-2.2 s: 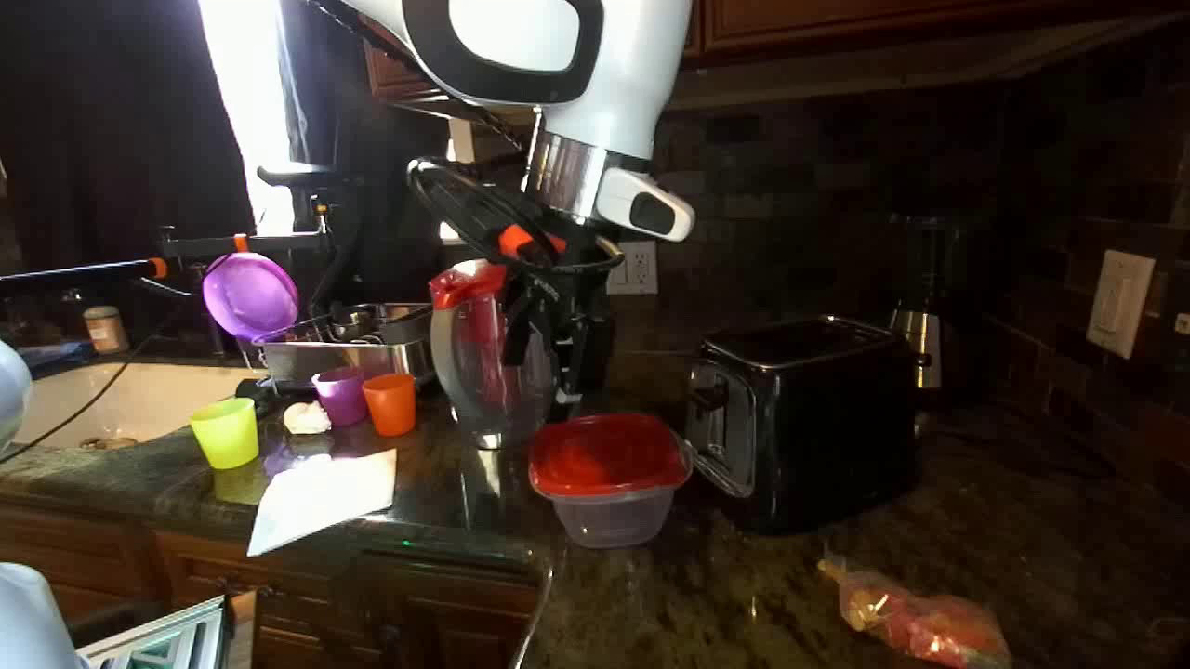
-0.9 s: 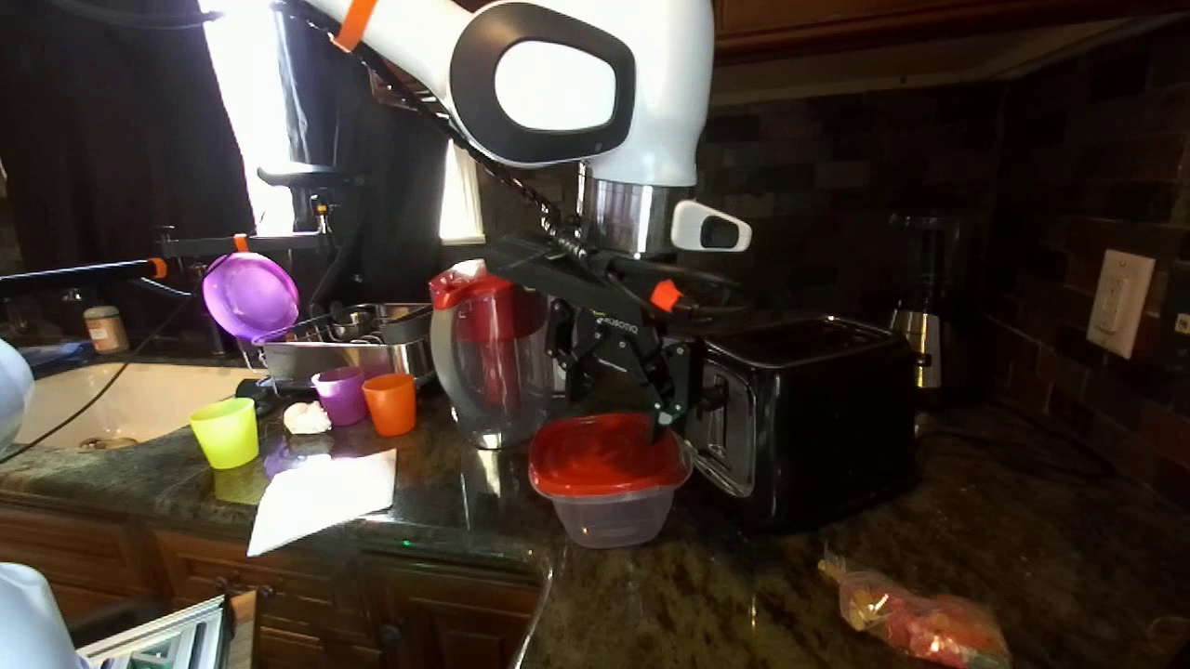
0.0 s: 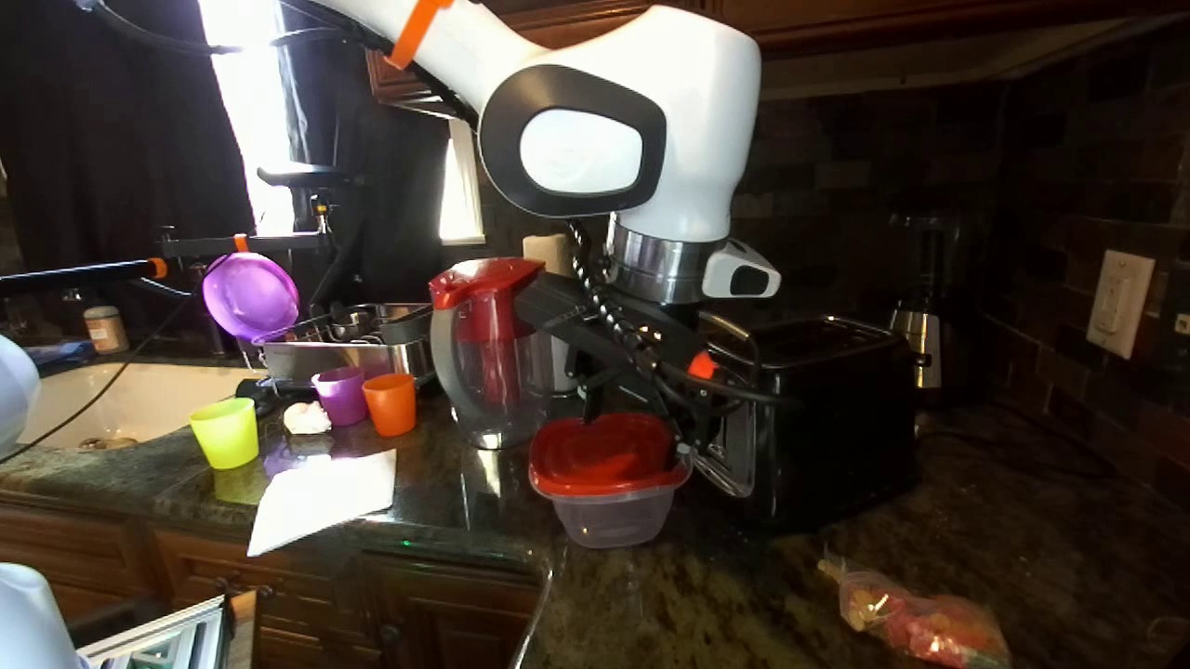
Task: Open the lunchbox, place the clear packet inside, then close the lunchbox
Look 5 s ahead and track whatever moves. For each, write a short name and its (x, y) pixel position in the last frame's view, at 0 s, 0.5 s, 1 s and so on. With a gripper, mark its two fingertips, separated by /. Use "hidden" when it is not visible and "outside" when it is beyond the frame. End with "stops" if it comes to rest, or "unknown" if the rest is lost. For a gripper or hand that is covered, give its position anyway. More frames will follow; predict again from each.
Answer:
red lunchbox lid: (608, 453) (608, 453) (606, 455) (599, 458) (596, 462) (588, 454) (592, 440) (614, 440) (654, 487) (668, 553) (671, 623)
gripper: (668, 465)/(593, 423) (674, 473)/(599, 431) (689, 483)/(613, 440) (682, 489)/(642, 466) (682, 487)/(664, 477) (673, 483)/(655, 472) (671, 468)/(652, 456) (710, 469)/(688, 455) (767, 531)/(739, 511) (793, 608)/(763, 585) outside/(755, 667)

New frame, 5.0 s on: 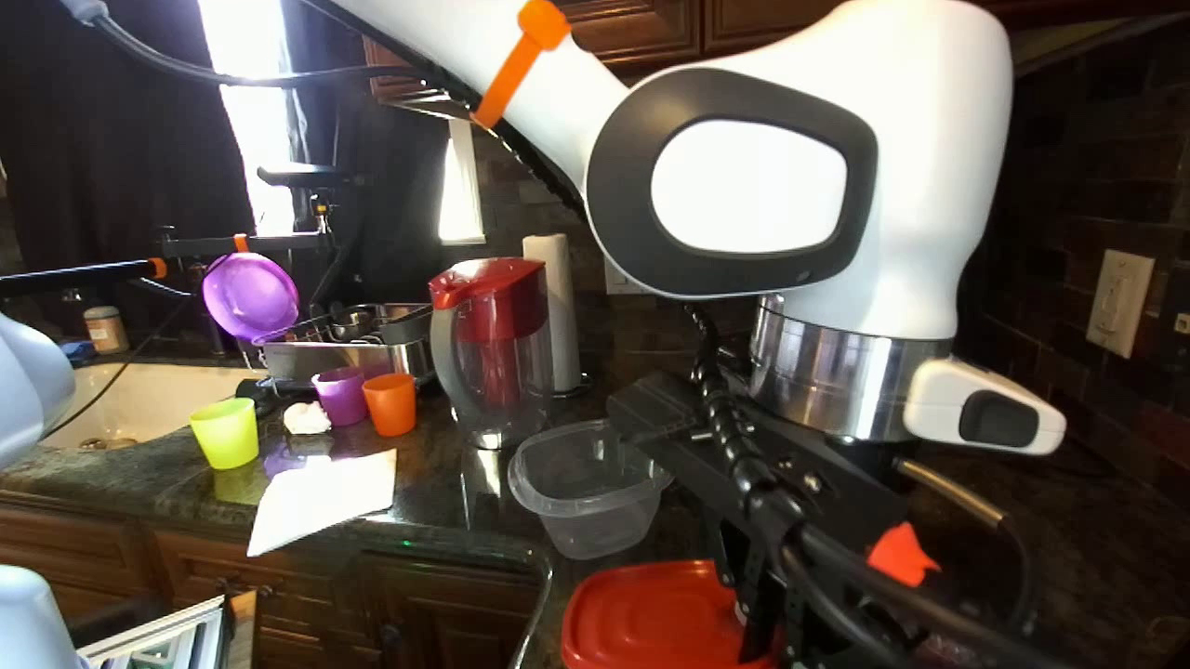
red lunchbox lid: (671, 623) (704, 637) stops
clear packet of candy: hidden hidden (917, 619) (917, 619) (917, 619) (917, 619) (909, 614) (895, 596) (816, 539) (680, 452) (583, 418)
gripper: outside/(755, 667) outside outside/(792, 583) (938, 621)/(856, 518) (950, 633)/(880, 533) (929, 650)/(882, 577) (914, 621)/(902, 601) (894, 606)/(892, 602) (876, 545)/(873, 542) (715, 447)/(712, 445) (593, 410)/(590, 408)

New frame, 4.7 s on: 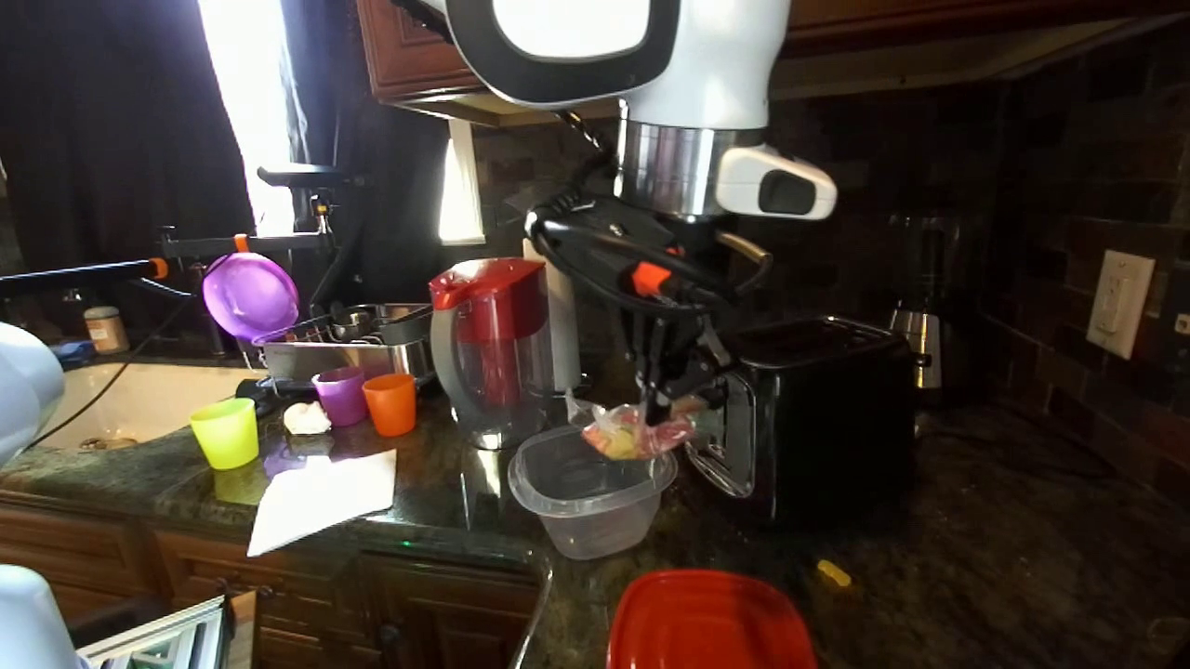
clear packet of candy: (634, 427) (573, 420) (574, 439) (585, 486) (595, 523) (595, 524) (595, 524) (595, 524) (595, 524) hidden hidden
gripper: (658, 425)/(655, 422) (575, 414)/(573, 413) (583, 431)/(581, 429) (599, 453)/(591, 447) (622, 459)/(583, 426) (647, 500)/(569, 451) (694, 568)/(592, 518) (700, 566)/(598, 517) (755, 624)/(644, 562) outside/(658, 614) outside/(693, 646)

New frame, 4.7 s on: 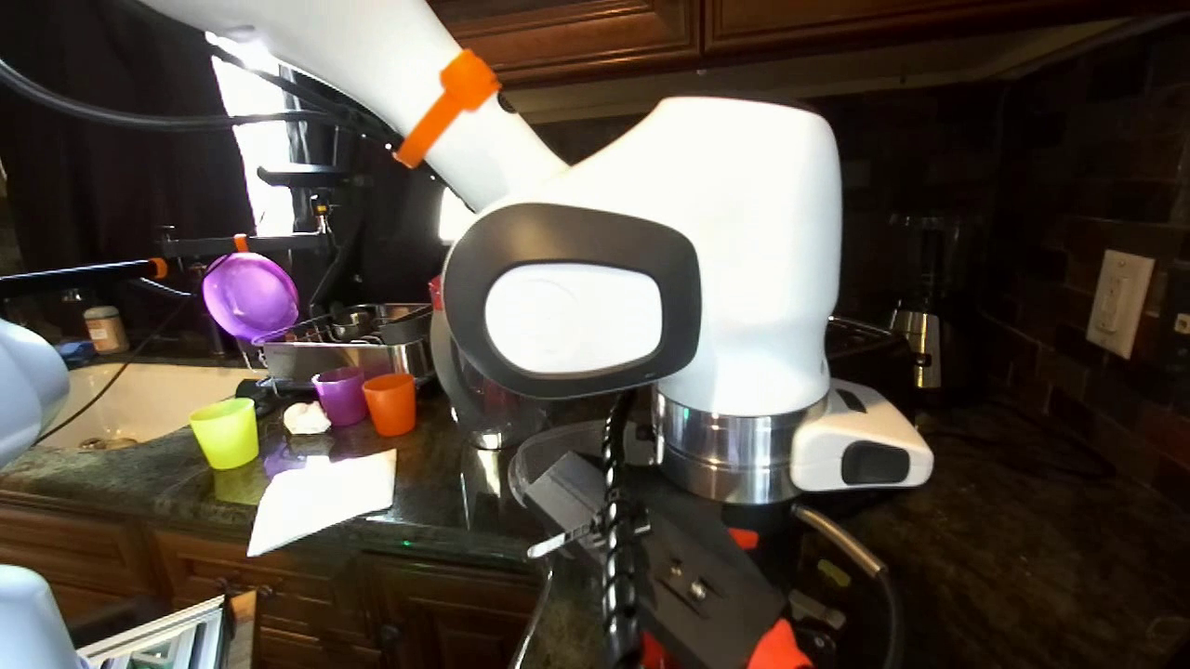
red lunchbox lid: (710, 636) (710, 636) (709, 637) (706, 640) (699, 654) (687, 641) (675, 628) (664, 581) (639, 509) (600, 452) (582, 441)
gripper: outside/(678, 631) outside/(702, 657) outside outside outside outside outside (781, 633)/(769, 625) (746, 521)/(736, 516) (685, 465)/(676, 462) (650, 453)/(642, 450)

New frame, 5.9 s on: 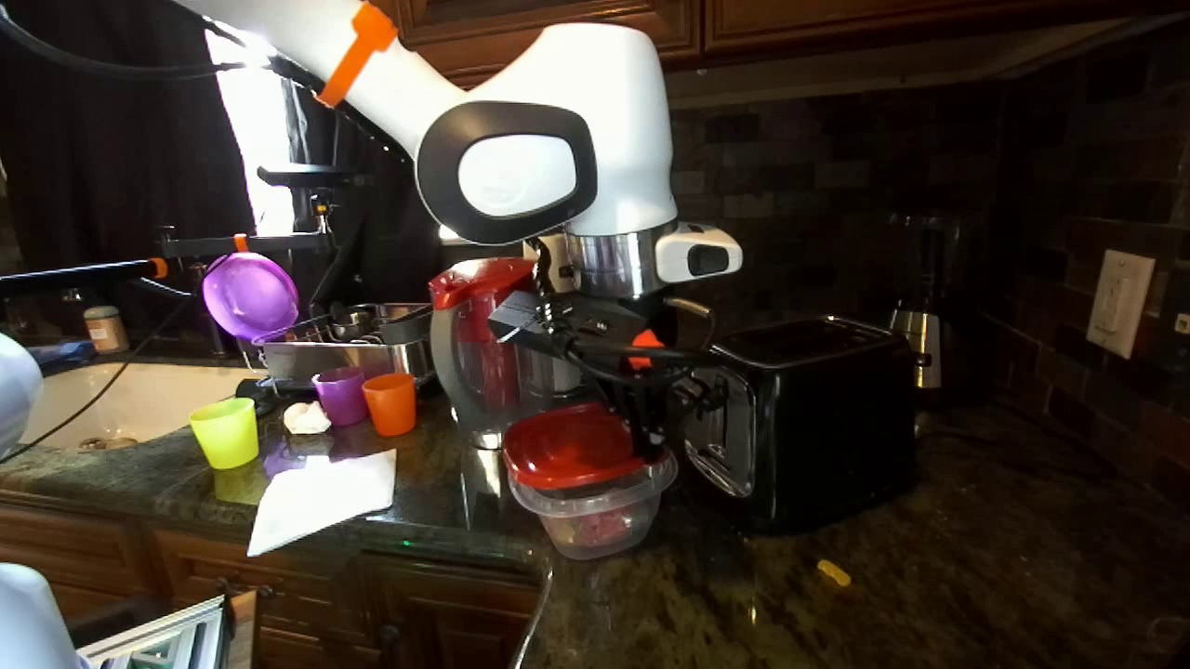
gripper: (653, 458)/(645, 455) (651, 465)/(644, 462) (658, 470)/(651, 467) (657, 473)/(650, 470) (667, 480)/(634, 465) (679, 470)/(606, 441) (666, 431)/(590, 403) (649, 390)/(572, 365) (638, 366)/(560, 343) (613, 351)/(535, 327) (610, 343)/(532, 321)

